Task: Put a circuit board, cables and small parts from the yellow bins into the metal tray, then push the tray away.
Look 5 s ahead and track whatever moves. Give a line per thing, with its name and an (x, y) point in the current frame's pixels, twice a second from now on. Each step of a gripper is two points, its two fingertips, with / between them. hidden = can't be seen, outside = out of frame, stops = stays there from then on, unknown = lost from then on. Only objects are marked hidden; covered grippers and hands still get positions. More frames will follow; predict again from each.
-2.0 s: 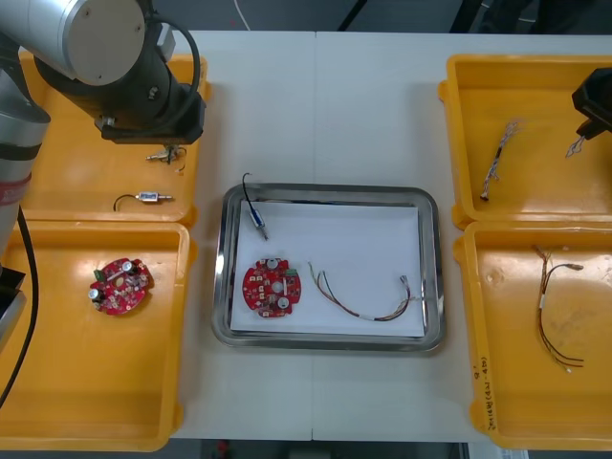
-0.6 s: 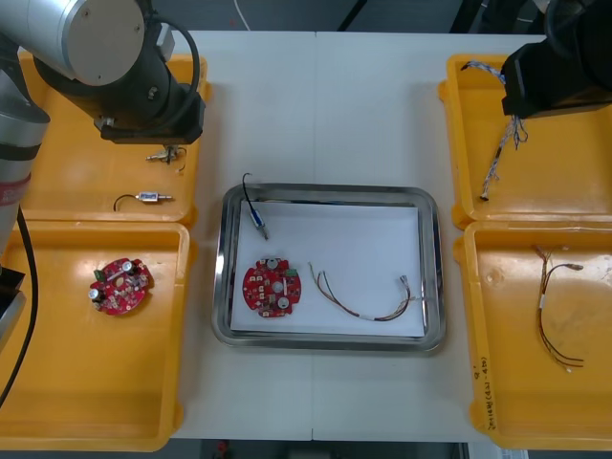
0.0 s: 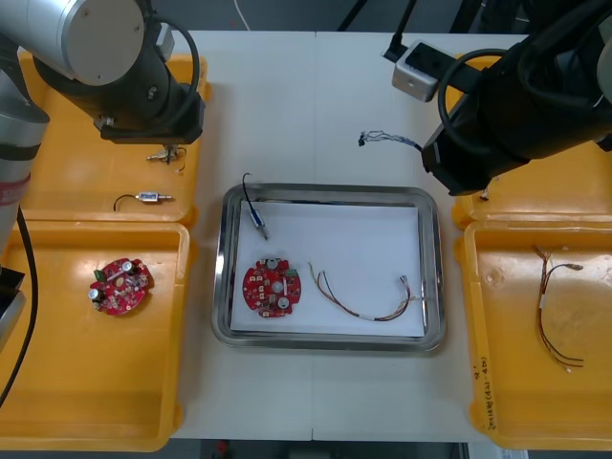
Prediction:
blue and white twisted cable: (419, 149) (392, 189) (374, 226) (361, 239) (367, 241) hidden hidden (376, 243) stops
robot's right gripper: (430, 164)/(430, 164) (402, 202)/(403, 202) (383, 227)/(383, 226) (374, 241)/(374, 240) (380, 249)/(382, 232) (384, 262)/(387, 233) (388, 262)/(389, 231) (390, 260)/(391, 229) (413, 234)/(418, 203) (455, 176)/(468, 141) (596, 179)/outside

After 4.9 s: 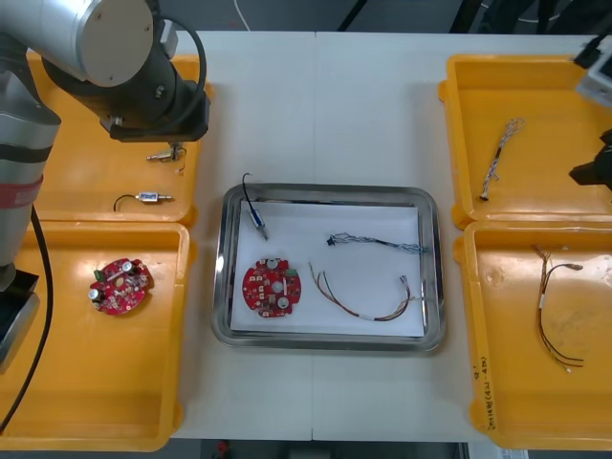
small silver solenoid with black wire: (175, 145) (197, 159) (249, 192) hidden hidden hidden hidden (286, 216) stops
robot's left gripper: (185, 138)/(173, 138) (207, 153)/(196, 154) (253, 183)/(242, 183) (274, 204)/(264, 204) (284, 214)/(273, 214) (297, 212)/(268, 215) (293, 212)/(262, 215) (258, 194)/(226, 201) (186, 169)/(153, 180) (136, 143)/(102, 150) (93, 168)/(58, 176)
robot's right gripper: (574, 176)/(601, 146) outside outside outside outside outside outside outside (590, 270)/outside (550, 273)/(579, 254) (474, 289)/(493, 258)

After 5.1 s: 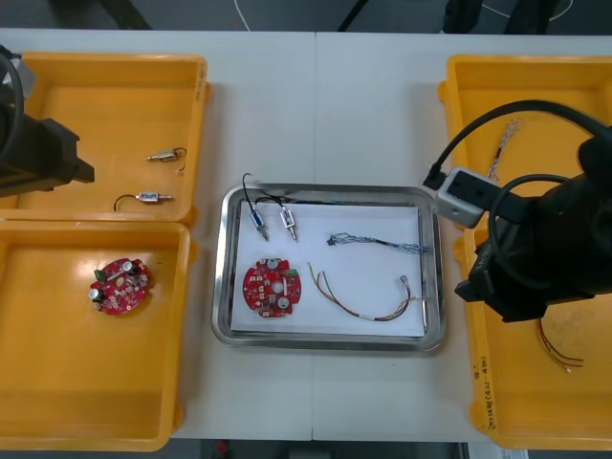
blue and white twisted cable: (376, 243) (376, 243) (376, 243) (376, 243) (376, 243) (376, 243) (376, 243) (376, 243) (378, 242) (376, 229) (377, 206)
small silver solenoid with black wire: (286, 216) (286, 216) (286, 216) (286, 216) (286, 216) (286, 216) (286, 216) (286, 217) (288, 214) (287, 203) (289, 181)
small silver solenoid with black wire: (255, 215) (255, 215) (255, 215) (255, 215) (255, 215) (255, 215) (255, 215) (255, 216) (258, 213) (257, 201) (259, 181)
round red circuit board: (272, 288) (272, 288) (272, 288) (272, 288) (272, 288) (272, 288) (272, 288) (272, 289) (272, 286) (271, 272) (274, 248)
multicoloured cable: (362, 300) (362, 300) (362, 300) (362, 300) (362, 300) (362, 300) (362, 300) (362, 301) (363, 300) (362, 286) (363, 260)
metal tray with white liner: (328, 267) (328, 267) (328, 267) (328, 267) (328, 267) (328, 267) (328, 267) (328, 268) (329, 266) (328, 253) (330, 227)
robot's left gripper: (89, 179)/(54, 188) (50, 219)/(12, 220) (32, 241)/outside stops
robot's right gripper: (458, 292)/(476, 259) (394, 326)/(404, 288) (339, 353)/(345, 317) (328, 362)/(332, 327) (323, 373)/(326, 338) (328, 367)/(331, 334) (328, 364)/(331, 330) (329, 363)/(331, 330) (328, 349)/(328, 339) (326, 333)/(326, 323) (333, 305)/(333, 296)

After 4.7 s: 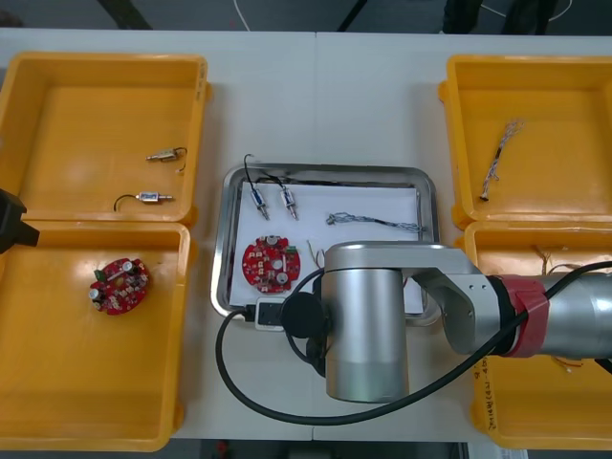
blue and white twisted cable: (375, 222) (378, 195) (380, 168) (379, 144) (380, 125) (373, 110) hidden hidden (378, 77) (376, 75) hidden
small silver solenoid with black wire: (286, 196) (291, 171) (295, 147) (294, 127) (296, 106) (291, 91) (298, 74) (298, 66) (297, 58) stops
small silver solenoid with black wire: (256, 195) (262, 171) (265, 148) (264, 129) (268, 108) (263, 94) (271, 77) (270, 69) (270, 60) stops
round red circuit board: (271, 265) (277, 236) (282, 208) (283, 184) (285, 160) (281, 143) (287, 125) (286, 117) (286, 109) stops
multicoloured cable: (361, 278) (365, 248) (368, 218) (367, 193) (367, 171) (362, 151) (366, 134) (365, 127) (363, 120) stops
metal tray with white liner: (327, 245) (332, 215) (335, 186) (334, 162) (336, 139) (330, 121) (336, 105) (336, 97) (335, 90) stops
robot's right gripper: (327, 322)/(328, 313) (336, 291)/(336, 283) (340, 255)/(340, 248) (343, 228)/(343, 221) (344, 201)/(344, 195) (339, 180)/(339, 174) (342, 161)/(342, 154) (341, 150)/(342, 144) (340, 145)/(340, 139) (341, 155)/(342, 126) (342, 166)/(344, 136)

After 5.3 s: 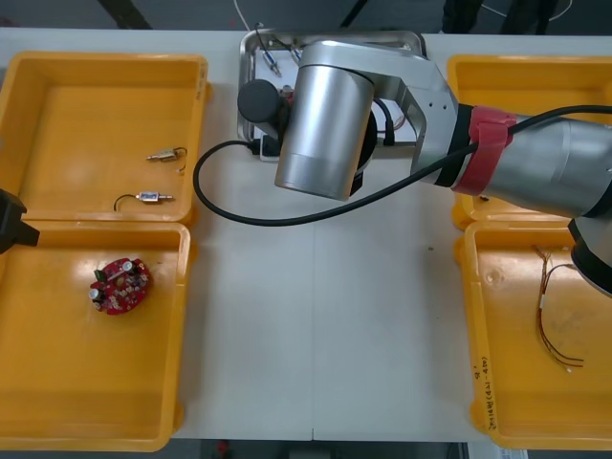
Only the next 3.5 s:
robot's right gripper: (339, 173)/(342, 141) (350, 179)/(359, 143) (355, 168)/(381, 142) (439, 161)/(472, 150) (556, 199)/(592, 197) (604, 252)/outside outside outside

